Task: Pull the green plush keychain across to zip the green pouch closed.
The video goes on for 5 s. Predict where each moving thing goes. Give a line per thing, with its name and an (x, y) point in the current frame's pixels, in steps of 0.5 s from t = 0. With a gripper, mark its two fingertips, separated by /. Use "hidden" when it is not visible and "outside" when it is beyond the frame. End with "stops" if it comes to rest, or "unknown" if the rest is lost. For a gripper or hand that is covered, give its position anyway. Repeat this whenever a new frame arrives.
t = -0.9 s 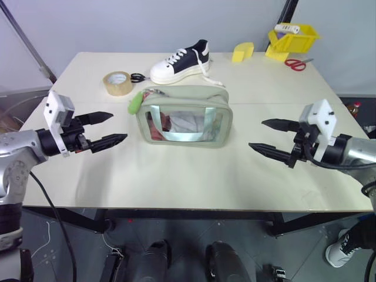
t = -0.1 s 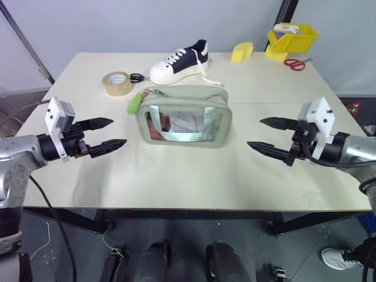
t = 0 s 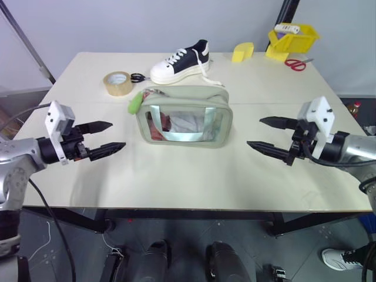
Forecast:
green zip pouch with clear window: (184, 116) (187, 116) (187, 117) (188, 116) (185, 117) (181, 118) (178, 118) (175, 123) (174, 134) (173, 140) (174, 140)
green plush keychain: (137, 102) (139, 102) (139, 104) (139, 106) (137, 108) (133, 109) (129, 110) (125, 114) (120, 126) (118, 133) (118, 133)
left gripper: (113, 125)/(126, 143) (122, 122)/(134, 136) (141, 127)/(145, 130) (141, 129)/(146, 132) (132, 128)/(139, 137) (102, 116)/(109, 138) (103, 110)/(107, 135) (103, 108)/(107, 133) (102, 105)/(106, 130) (105, 108)/(108, 133) (105, 122)/(108, 146)
right gripper: (259, 120)/(246, 142) (256, 116)/(243, 139) (256, 114)/(243, 137) (254, 110)/(241, 133) (243, 105)/(230, 129) (219, 86)/(209, 112) (189, 92)/(185, 115) (180, 103)/(178, 127) (177, 119)/(176, 149) (186, 123)/(184, 157) (217, 119)/(214, 147)

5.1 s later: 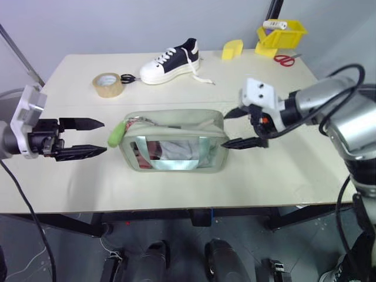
green zip pouch with clear window: (175, 140) (172, 140) (173, 140) (173, 140) (172, 142) (175, 142) (179, 142) (182, 142) (182, 141) (184, 145) (183, 146)
green plush keychain: (118, 133) (116, 131) (117, 129) (158, 120) (167, 124) (170, 123) (174, 123) (178, 125) (230, 117) (261, 144) (247, 155)
left gripper: (105, 125)/(107, 149) (110, 125)/(113, 143) (113, 134)/(113, 137) (150, 124)/(152, 127) (123, 99)/(130, 123) (133, 135)/(135, 137) (137, 135)/(139, 137) (139, 135)/(141, 137) (139, 135)/(141, 138) stops
right gripper: (223, 118)/(220, 145) (220, 129)/(215, 137) (221, 129)/(216, 136) (221, 130)/(216, 137) (220, 132)/(216, 139) (222, 130)/(217, 138) (205, 86)/(197, 119) (173, 118)/(169, 130) (232, 111)/(230, 116) (261, 141)/(259, 144) (254, 144)/(250, 151)

